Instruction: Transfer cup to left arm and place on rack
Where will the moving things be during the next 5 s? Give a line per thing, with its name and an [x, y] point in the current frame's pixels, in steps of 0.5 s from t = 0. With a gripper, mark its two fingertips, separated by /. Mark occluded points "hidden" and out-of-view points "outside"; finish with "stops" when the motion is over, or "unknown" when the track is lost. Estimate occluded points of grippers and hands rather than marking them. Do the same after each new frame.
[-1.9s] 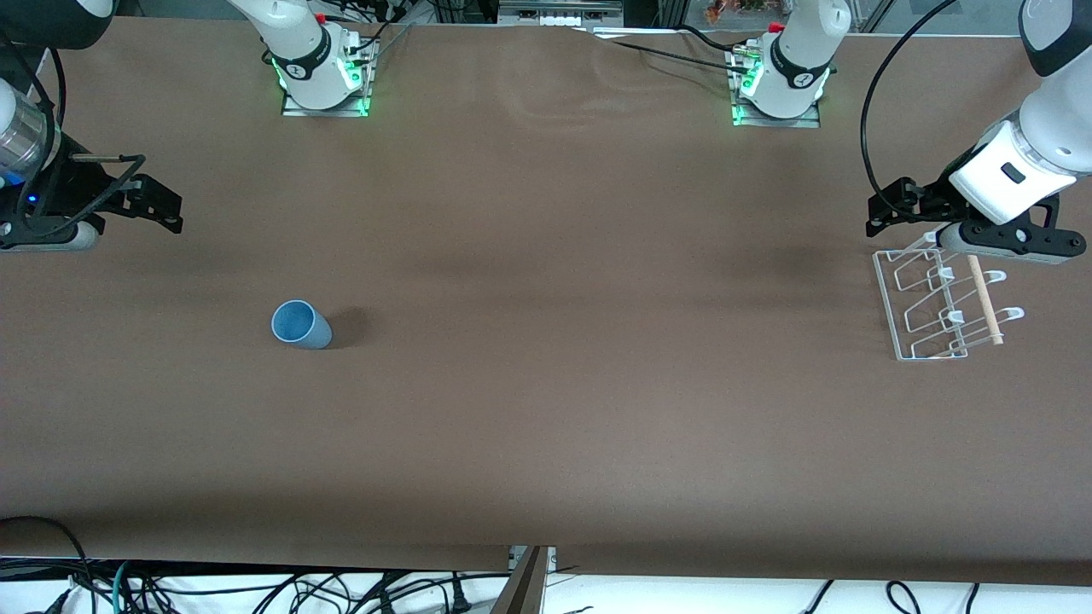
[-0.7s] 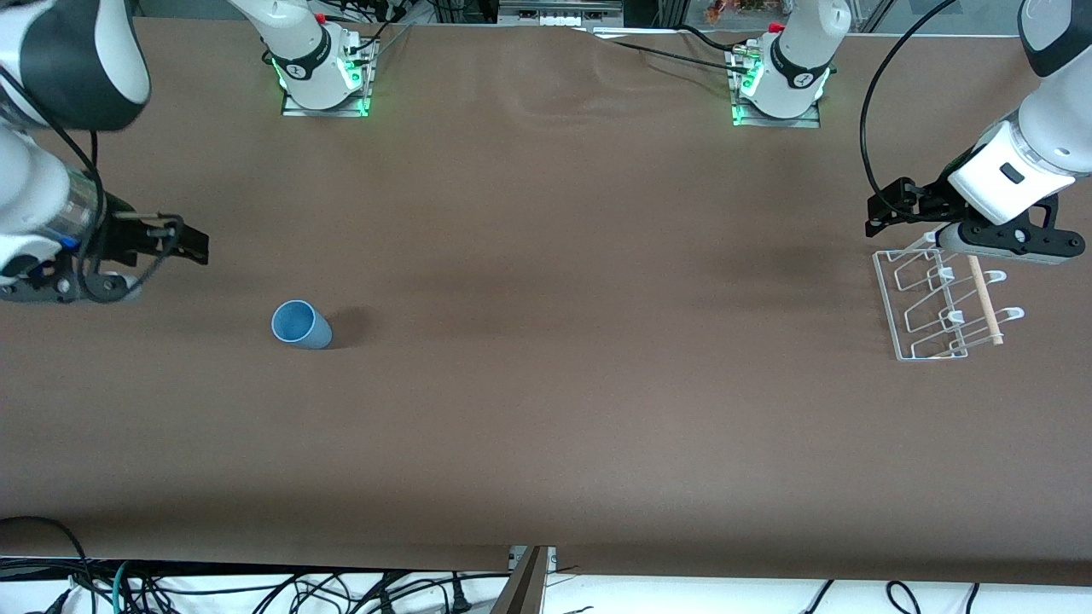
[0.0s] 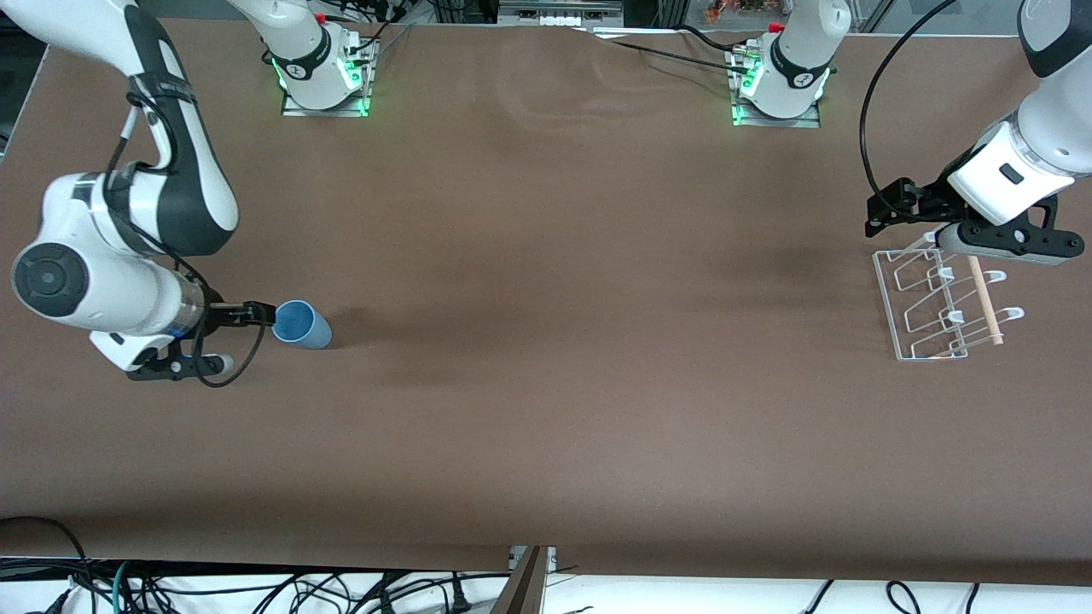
blue plastic cup: [302, 324] [302, 324] [302, 324] [302, 324] [305, 330] [353, 339] [434, 343] [520, 339] [582, 329] [614, 317] [627, 307]
robot's left gripper: [868, 231]/[932, 240] [868, 231]/[932, 240] [868, 231]/[932, 240] [868, 231]/[931, 240] [868, 231]/[931, 240] [867, 231]/[931, 240] [851, 233]/[912, 243] [787, 225]/[842, 248] [735, 271]/[775, 307] [683, 290]/[712, 345] [640, 290]/[653, 351]
robot's right gripper: [215, 325]/[269, 321] [242, 328]/[291, 325] [244, 327]/[292, 324] [263, 331]/[300, 329] [285, 331]/[289, 331] [314, 346]/[316, 346] [413, 342]/[415, 342] [503, 331]/[504, 332] [569, 320]/[571, 322] [603, 301]/[604, 303] [614, 291]/[615, 293]

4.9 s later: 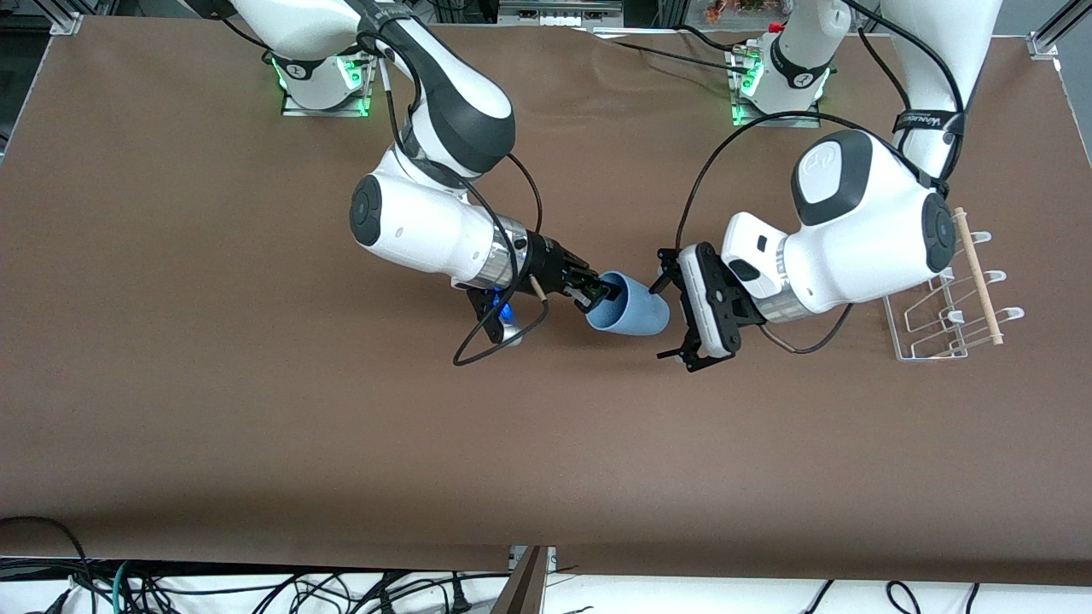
blue plastic cup: [628, 305] [623, 311] [624, 310] [627, 305] [628, 304] [649, 301] [714, 296] [773, 292] [1019, 242] [1014, 251] [1008, 281]
robot's left gripper: [643, 292]/[659, 352] [641, 285]/[650, 345] [643, 280]/[651, 340] [630, 285]/[637, 340] [628, 289]/[633, 337] [635, 282]/[639, 330] [702, 269]/[706, 316] [803, 266]/[820, 308] [941, 244]/[972, 284] [990, 231]/[1029, 268] [998, 264]/[1029, 302]
robot's right gripper: [614, 291]/[615, 293] [614, 292]/[615, 293] [600, 305]/[601, 307] [615, 290]/[617, 292] [614, 291]/[616, 293] [574, 287]/[596, 317] [438, 289]/[480, 312] [282, 305]/[339, 309] [176, 274]/[242, 272] [132, 246]/[203, 246] [110, 241]/[184, 242]

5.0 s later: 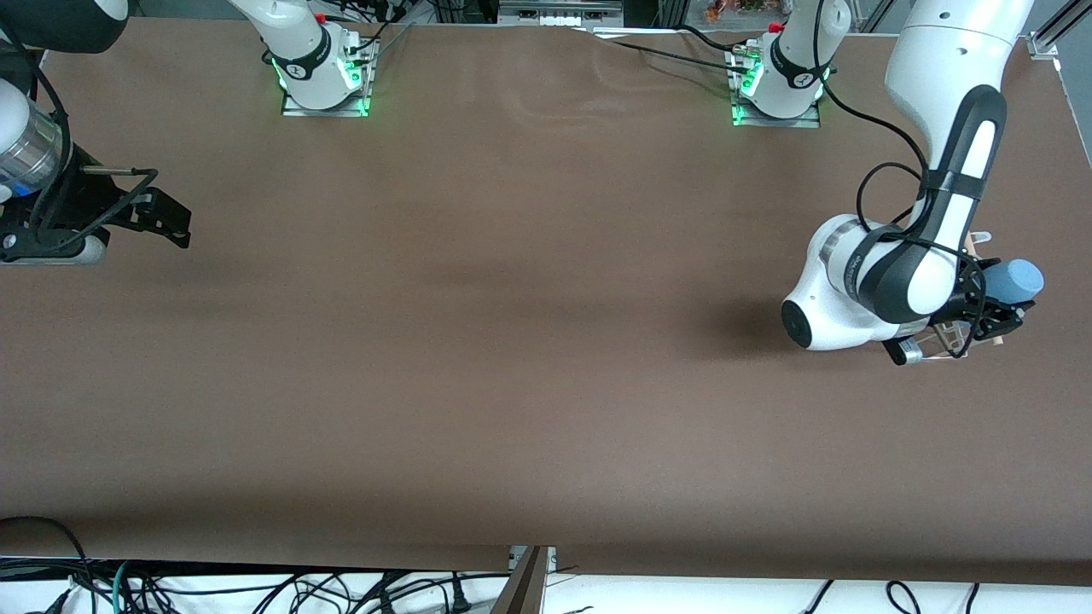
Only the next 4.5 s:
blue plastic cup: [1008, 283] [1002, 292] [989, 294] [966, 302] [940, 316] [932, 322] stops
robot's left gripper: [998, 266]/[1029, 304] [997, 272]/[1022, 311] [987, 277]/[1009, 315] [976, 275]/[997, 312] [968, 271]/[993, 316] [970, 271]/[999, 315] [929, 257]/[978, 289] [853, 255]/[912, 274] [845, 249]/[914, 266] [867, 259]/[933, 272]

